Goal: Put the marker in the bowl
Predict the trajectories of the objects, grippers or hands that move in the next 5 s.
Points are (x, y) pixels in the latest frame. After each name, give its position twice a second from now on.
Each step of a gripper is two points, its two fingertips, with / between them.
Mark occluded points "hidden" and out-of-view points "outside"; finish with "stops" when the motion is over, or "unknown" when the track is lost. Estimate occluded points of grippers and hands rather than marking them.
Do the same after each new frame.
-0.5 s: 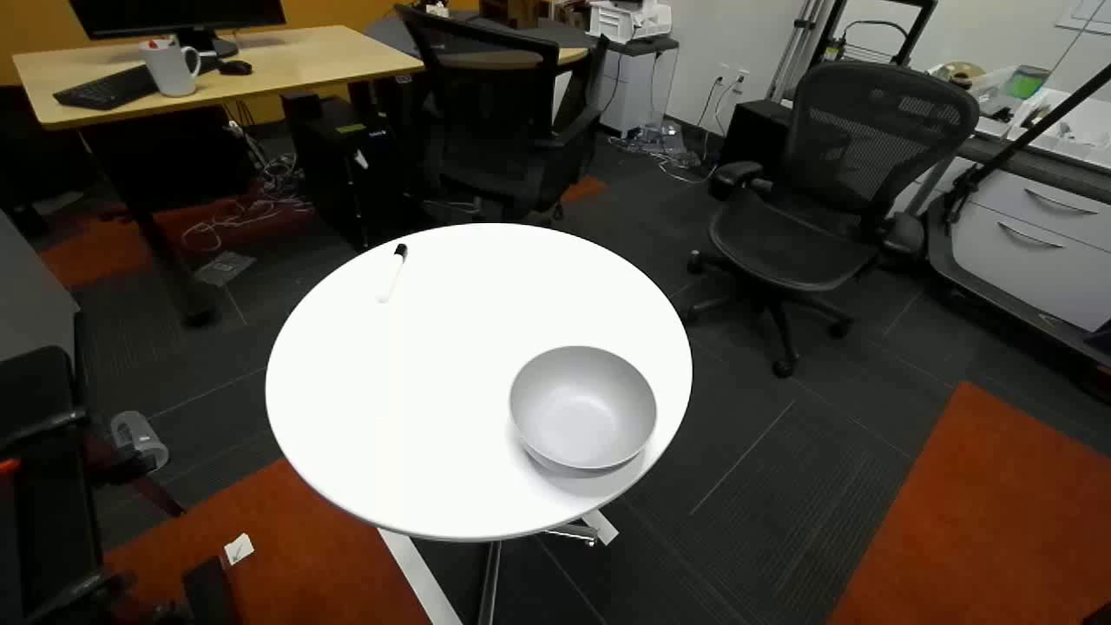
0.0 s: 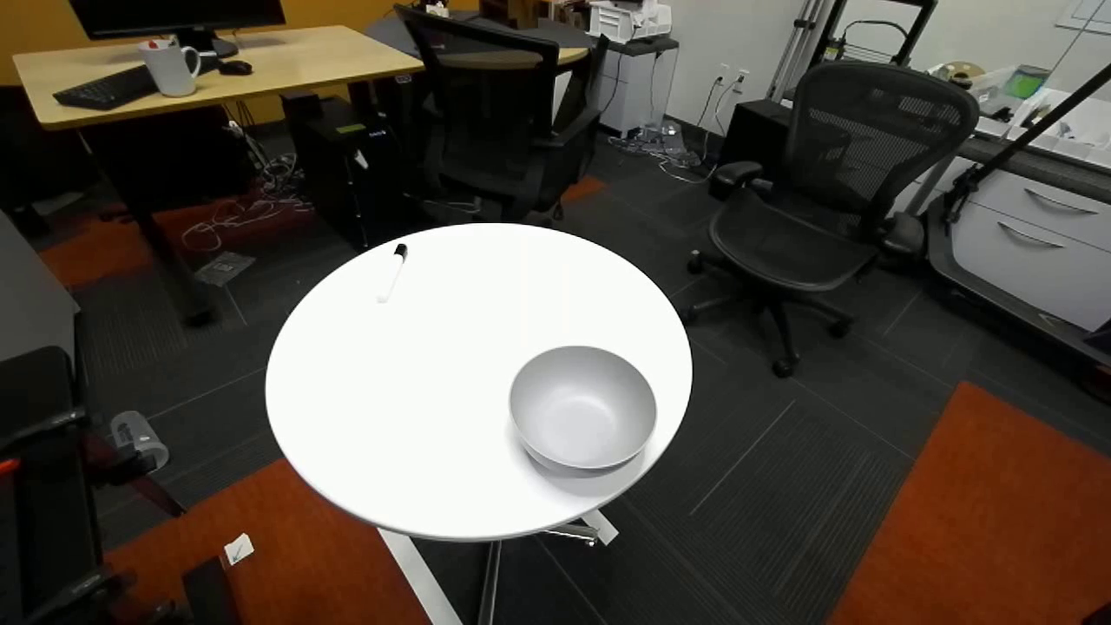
gripper: outside outside outside outside (205, 99)/(127, 84) (331, 199)/(247, 186) (385, 242)/(312, 237) (407, 237)/(345, 237) (416, 251)/(360, 251) (426, 265)/(372, 265) (423, 273)/(385, 274)

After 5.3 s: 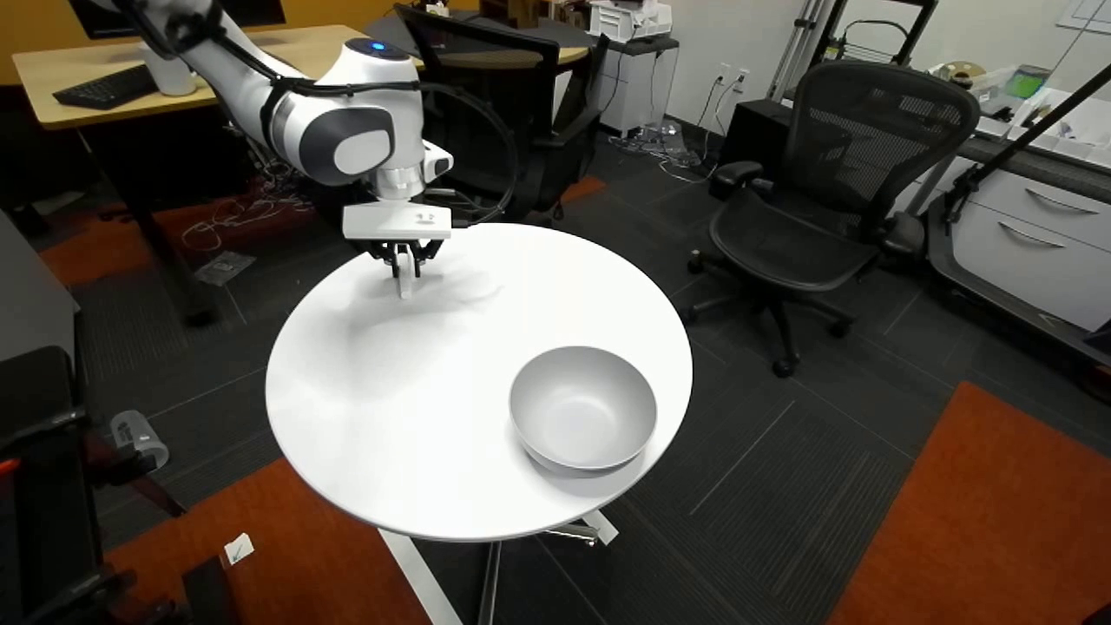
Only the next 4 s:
white marker with black cap: (405, 271) (460, 244) (516, 218) (568, 197) (581, 260) (593, 323) (598, 377) (582, 419) (578, 419)
gripper: (418, 272)/(397, 273) (430, 258)/(419, 259) (500, 191)/(487, 192) (591, 192)/(575, 192) (639, 257)/(621, 255) (639, 329)/(623, 323) (620, 371)/(606, 364) (615, 393)/(586, 376) (628, 395)/(570, 360)

